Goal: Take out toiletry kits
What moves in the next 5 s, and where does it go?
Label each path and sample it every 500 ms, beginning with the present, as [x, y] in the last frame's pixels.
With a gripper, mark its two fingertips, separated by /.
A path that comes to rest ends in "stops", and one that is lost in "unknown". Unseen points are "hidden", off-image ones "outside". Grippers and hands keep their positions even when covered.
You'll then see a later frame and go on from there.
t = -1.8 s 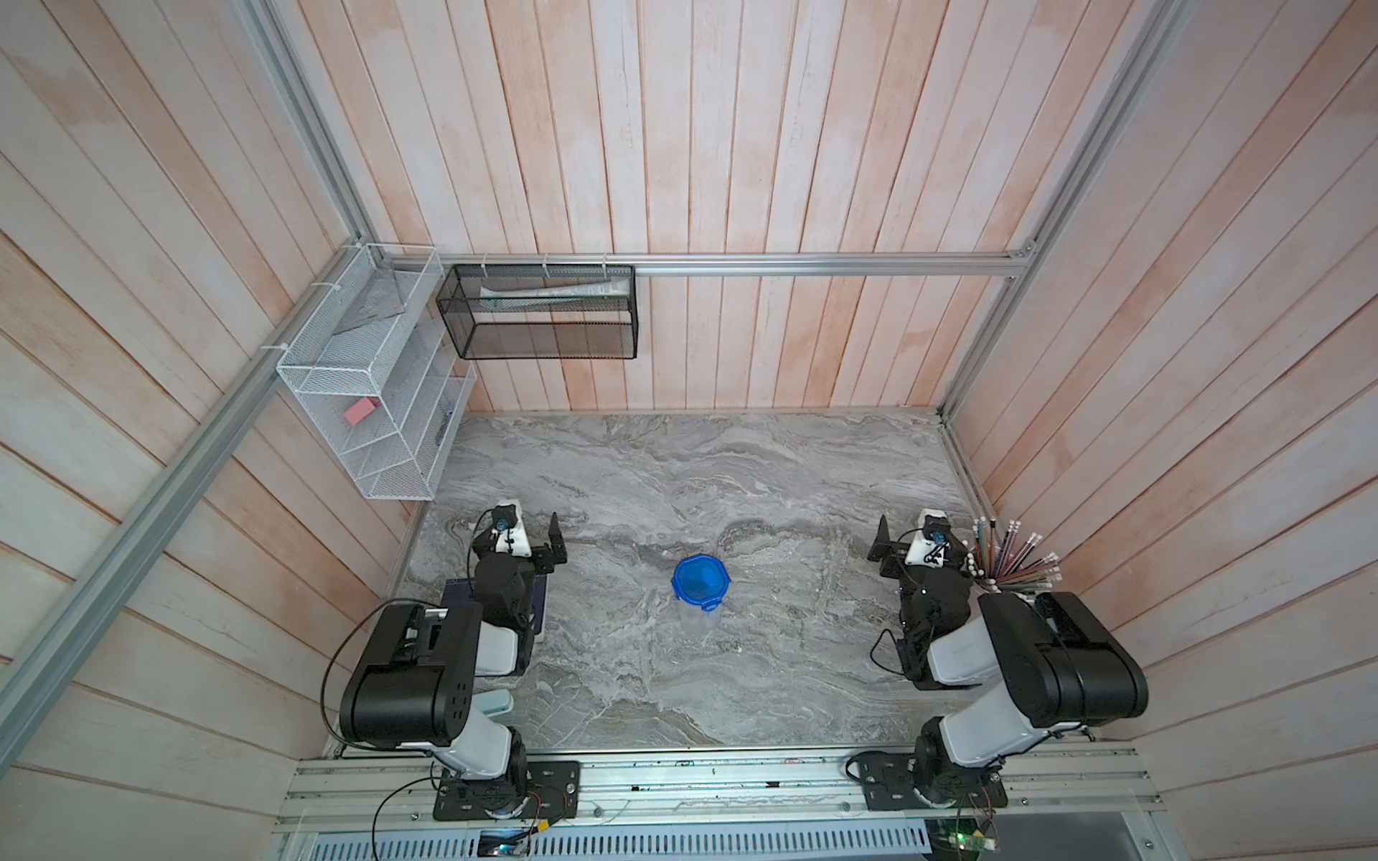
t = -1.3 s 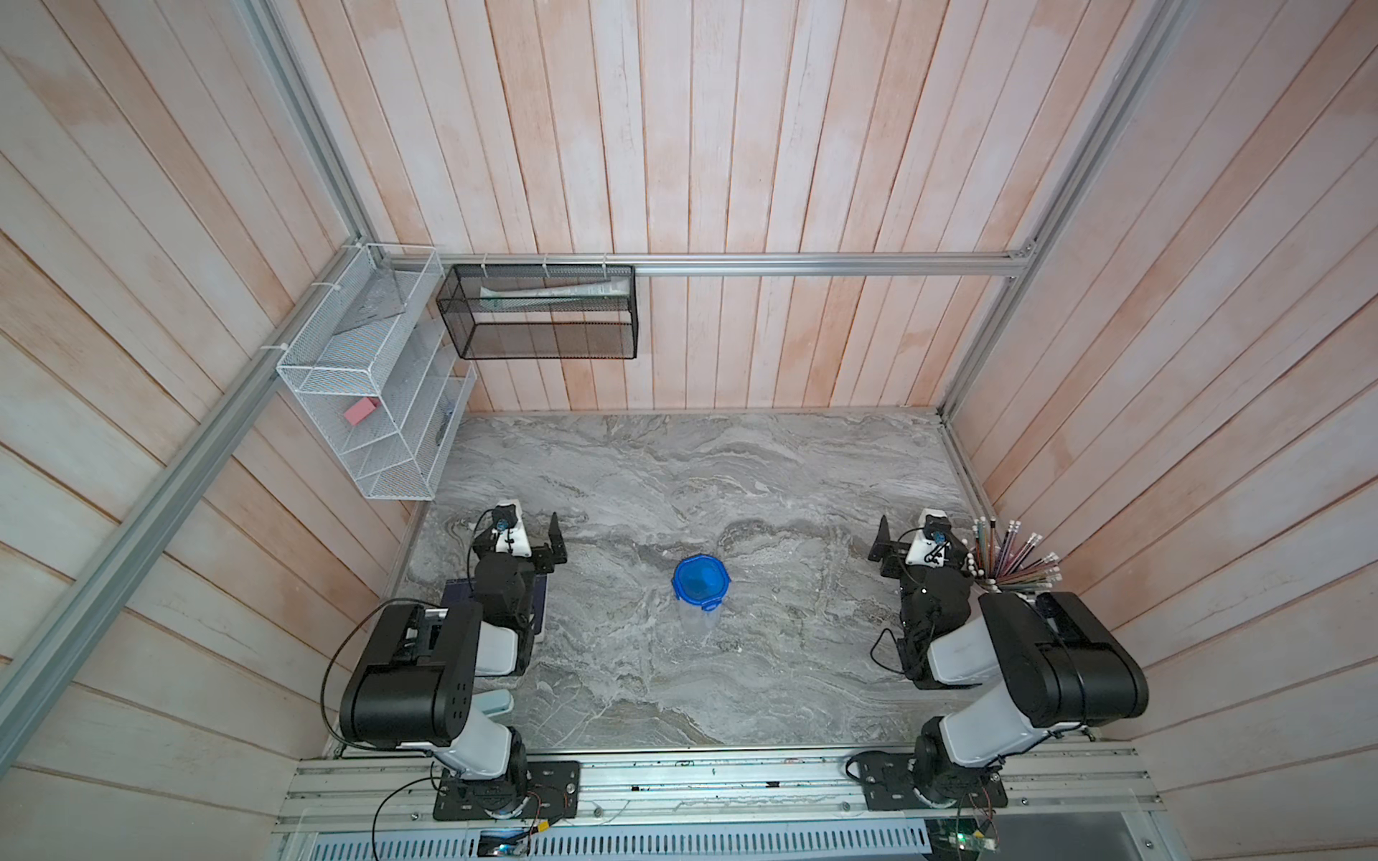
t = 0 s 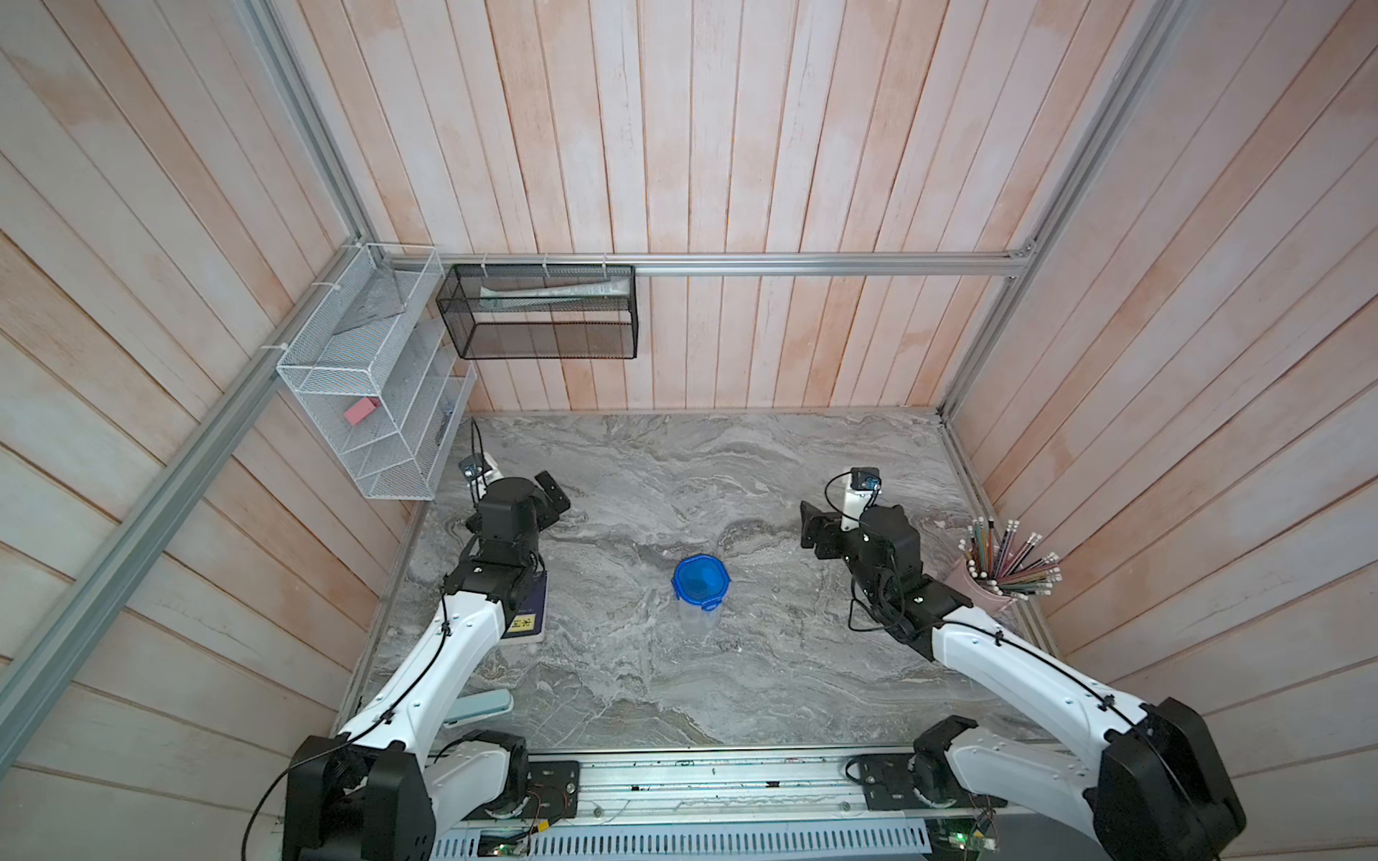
robot's left gripper: [498, 504]/[547, 475] [610, 559]/[662, 550] [648, 594]/[697, 582] [655, 598]/[703, 582] [660, 596]/[706, 579] [665, 595]/[707, 576] [676, 594]/[717, 576] stops
robot's right gripper: [803, 504]/[851, 502] [741, 554]/[759, 546] [740, 578]/[739, 584] [737, 575]/[734, 587] [728, 570]/[725, 583] [725, 569]/[722, 580] [725, 571]/[723, 579] [726, 571]/[724, 578] [728, 583]/[728, 583] [732, 584]/[736, 586] [738, 559]/[742, 565]

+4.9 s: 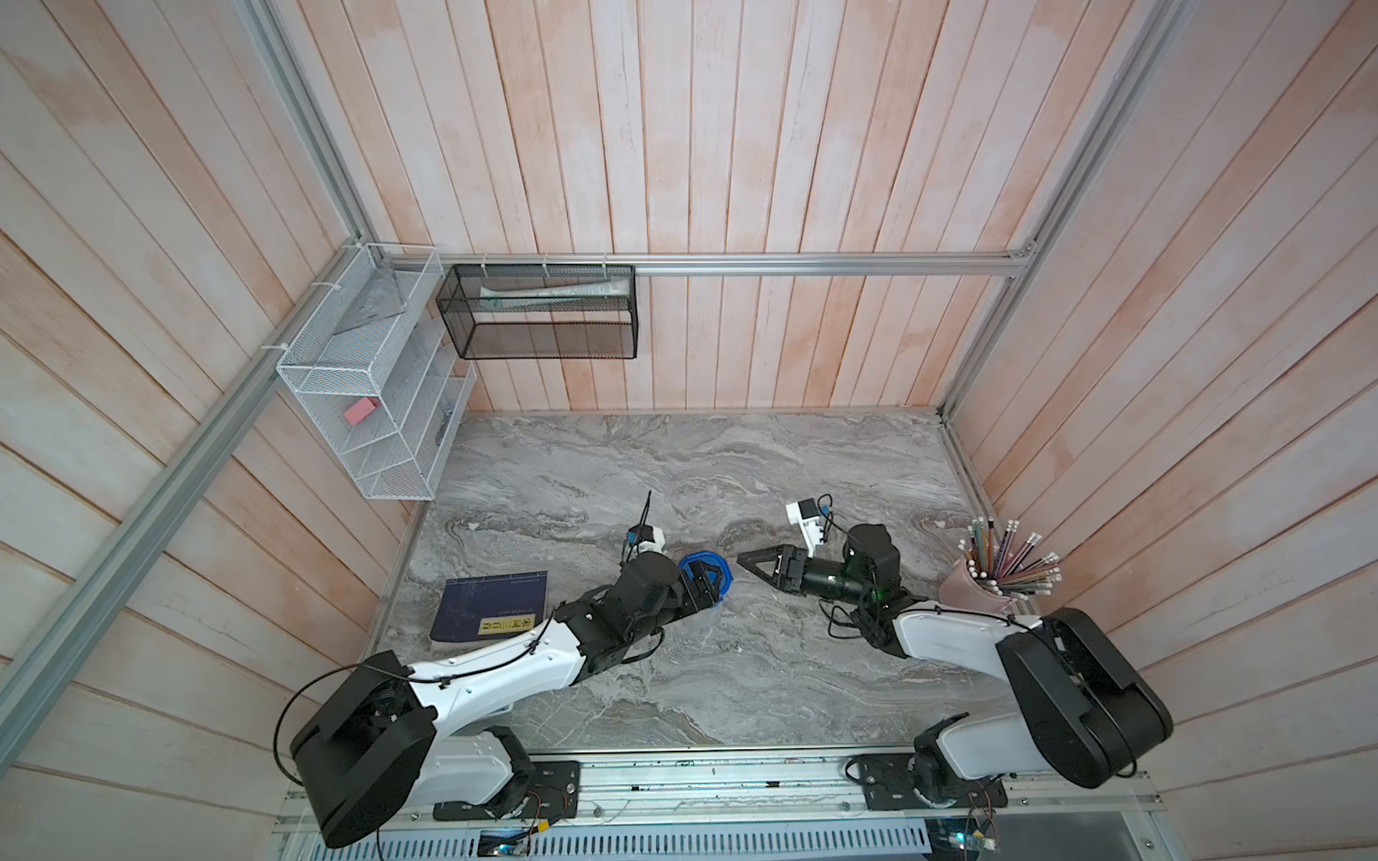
robot's left gripper: [678, 592]/[720, 575] [679, 592]/[721, 575] [680, 592]/[721, 575] [681, 593]/[722, 576] [682, 593]/[722, 576] [686, 591]/[726, 575] [668, 587]/[719, 574] [638, 555]/[691, 542] [622, 532]/[656, 519] [663, 517]/[675, 512] [691, 542]/[694, 541]
robot's right gripper: [739, 559]/[747, 564] [727, 573]/[726, 588] [728, 567]/[726, 581] [730, 568]/[728, 577] [738, 569]/[738, 572] [735, 549]/[746, 549] [750, 561]/[763, 559] [746, 596]/[749, 596] [733, 642]/[735, 641] [723, 600]/[725, 600] [733, 595]/[734, 595]

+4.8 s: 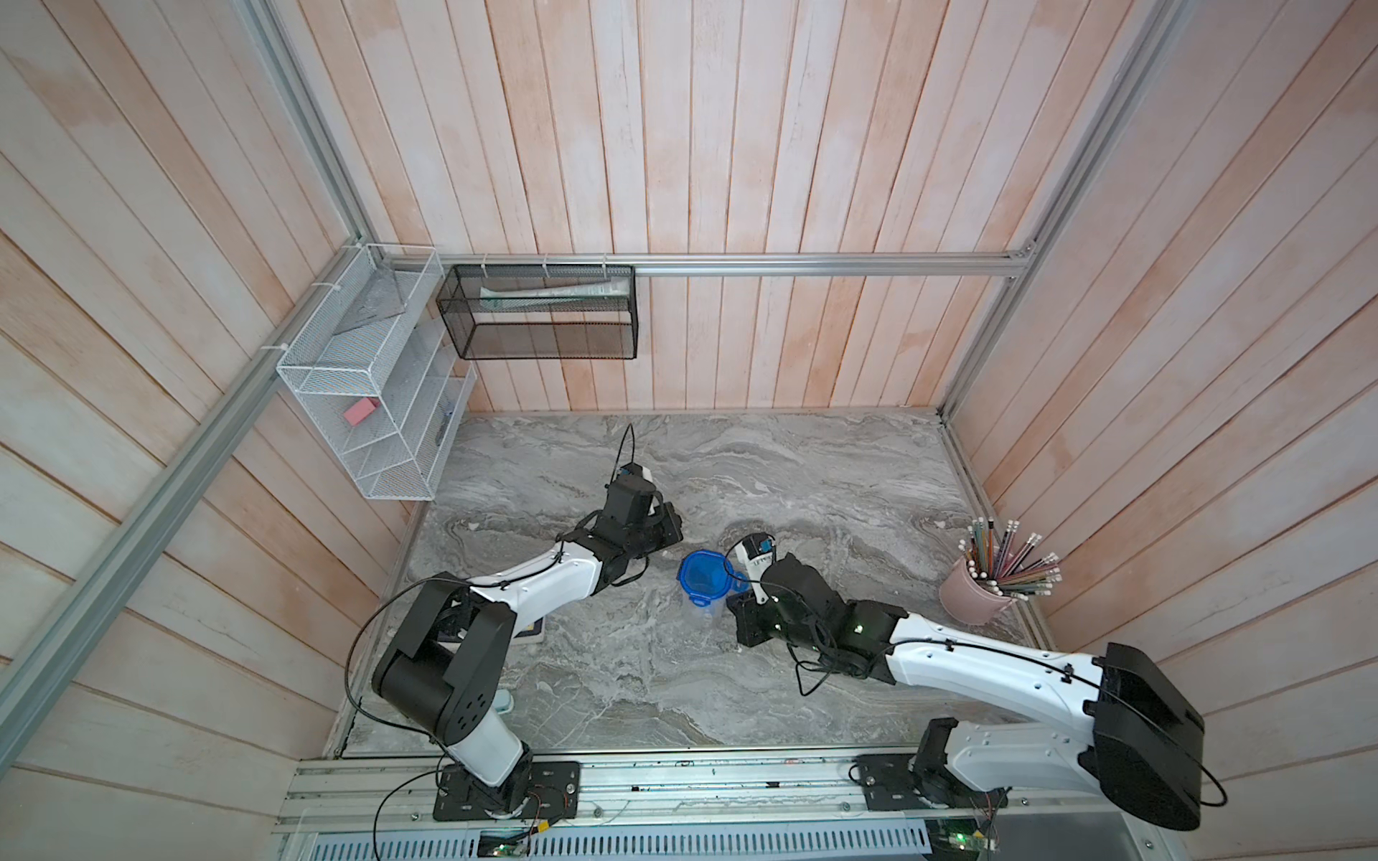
robot's left gripper: [678, 521]/[682, 520] [677, 560]/[681, 559] [659, 565]/[663, 564] [653, 555]/[657, 553] [706, 560]/[712, 558] [711, 558]/[716, 557] [713, 556]/[717, 555] [713, 556]/[718, 554] [715, 556]/[719, 554] [715, 556]/[719, 555] [705, 534]/[718, 531]
robot's right gripper: [728, 601]/[729, 600] [737, 578]/[738, 578] [731, 559]/[732, 559] [714, 527]/[715, 527] [758, 537]/[775, 535] [749, 577]/[754, 578] [740, 574]/[740, 580] [732, 574]/[731, 583] [731, 575]/[730, 581] [734, 572]/[734, 574] [739, 566]/[742, 565]

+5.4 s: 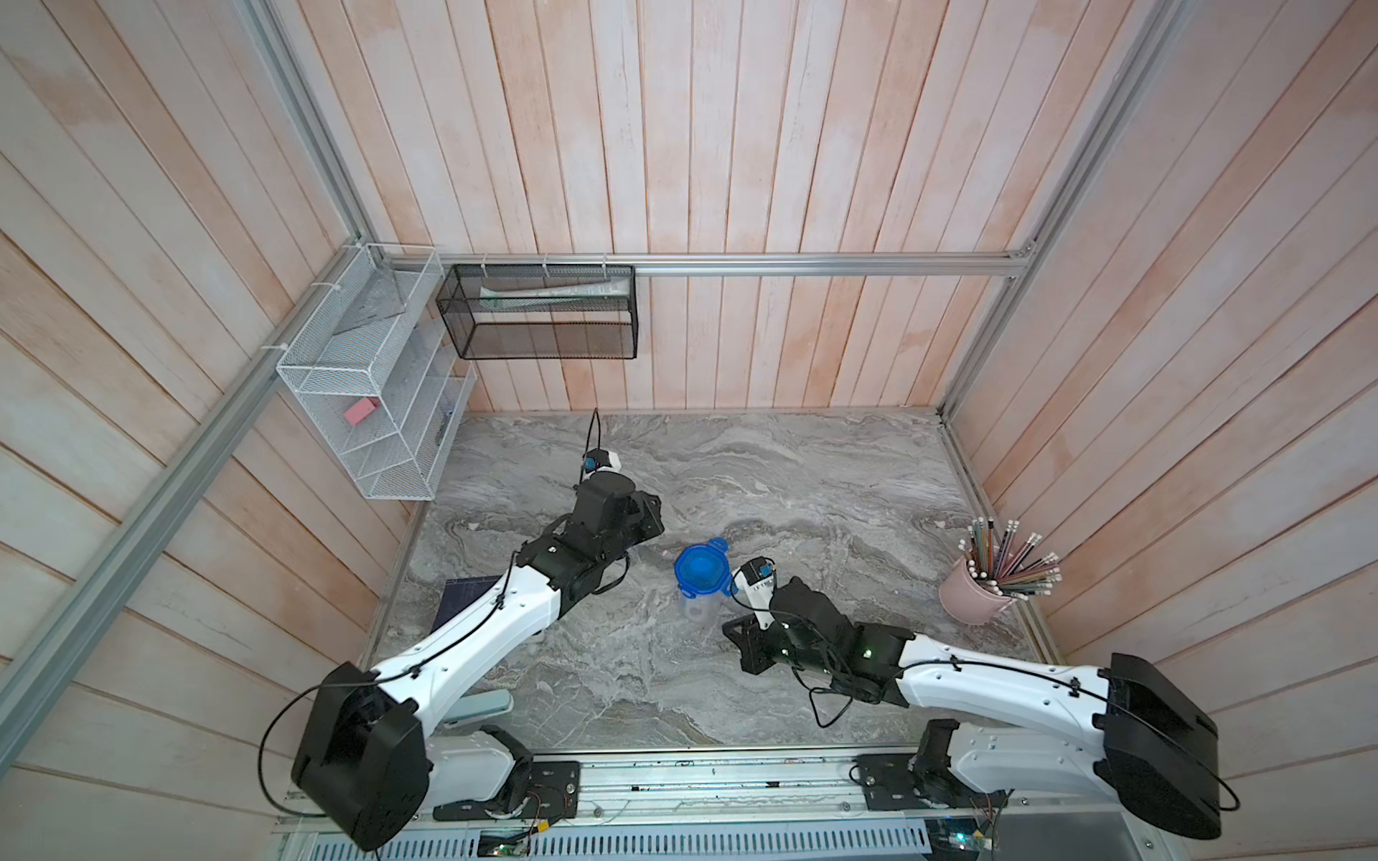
robot's left gripper: [647, 506]/[660, 500] [670, 522]/[677, 519] [682, 538]/[688, 535] [682, 557]/[688, 554] [661, 566]/[668, 563] [703, 548]/[710, 546] [711, 558]/[718, 556] stops
robot's right gripper: [724, 628]/[725, 627] [710, 591]/[711, 591] [734, 579]/[735, 579] [743, 557]/[744, 557] [726, 535]/[727, 534] [754, 562]/[774, 558] [743, 580]/[749, 579] [734, 583]/[738, 585] [727, 575]/[729, 578] stops

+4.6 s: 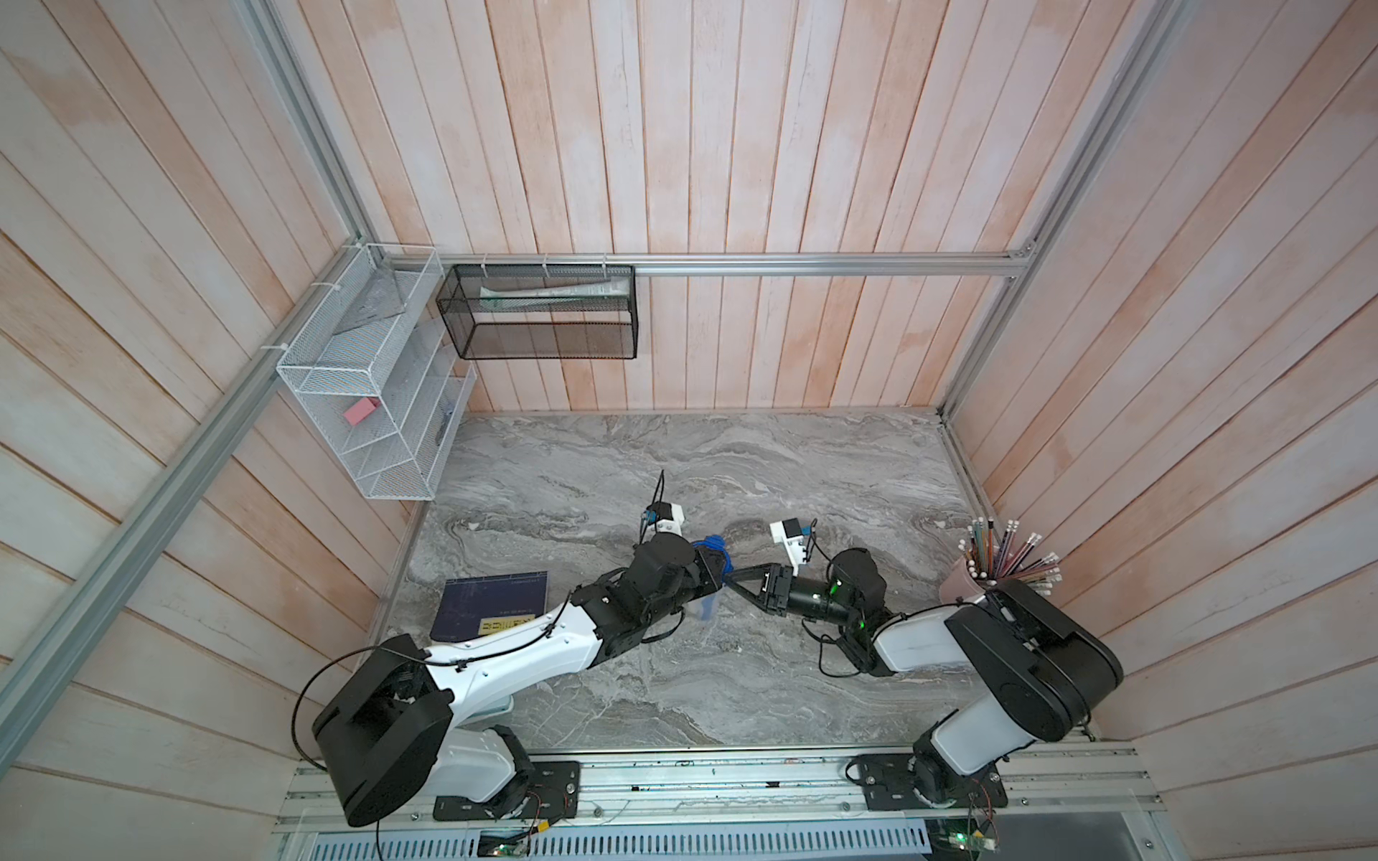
robot's left gripper: [717, 559]/[723, 557] [719, 561]/[725, 558] [722, 560]/[728, 558] [723, 561]/[729, 558] [723, 560]/[729, 558] [722, 559]/[728, 557] [722, 559]/[728, 557] [712, 551]/[720, 549] [688, 529]/[698, 525] [690, 559]/[700, 556] [692, 559]/[701, 555]
robot's right gripper: [724, 577]/[727, 582] [725, 577]/[725, 583] [730, 580]/[729, 584] [729, 574]/[728, 581] [727, 573]/[727, 578] [728, 579]/[729, 581] [727, 570]/[729, 573] [733, 567]/[738, 569] [731, 544]/[738, 550] [717, 537]/[722, 544] [714, 529]/[716, 532]

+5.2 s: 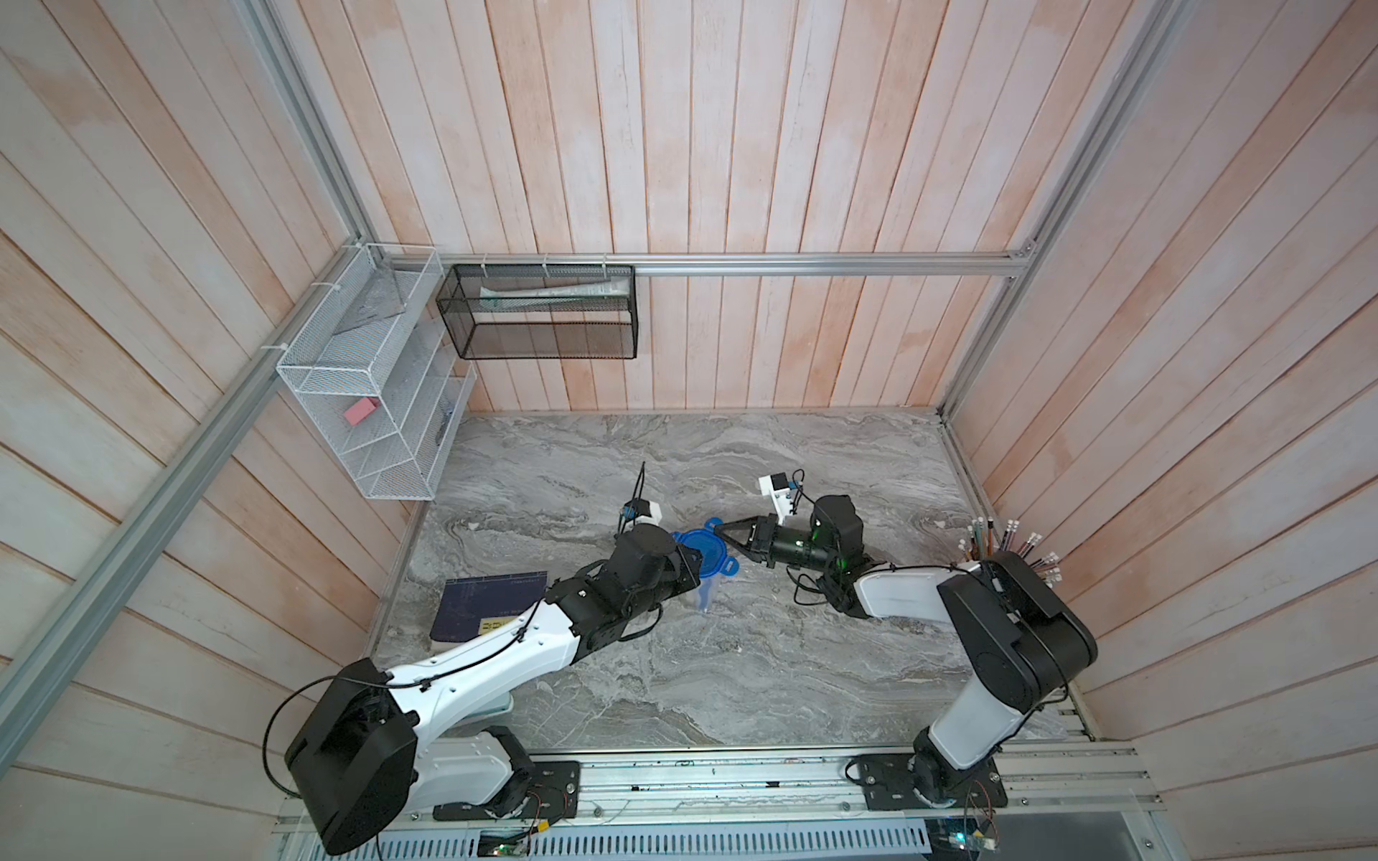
blue clip-on lid: [700, 553] [693, 552] [701, 534] [763, 493] [818, 540] stops
robot's left gripper: [692, 559]/[701, 556] [655, 560]/[679, 549] [623, 558]/[649, 545] [609, 559]/[650, 538] [644, 573]/[678, 563] [660, 567]/[687, 559] [676, 547]/[693, 542] [687, 541]/[694, 540] [677, 544]/[683, 542] stops
robot's right gripper: [715, 530]/[715, 531] [713, 528]/[713, 529] [694, 524]/[695, 525] [791, 453]/[792, 452] [814, 518]/[816, 517] [779, 532]/[800, 528] [779, 545]/[802, 541] [779, 540]/[802, 537] [780, 530]/[805, 529] [770, 550]/[800, 539] [701, 595]/[735, 558]

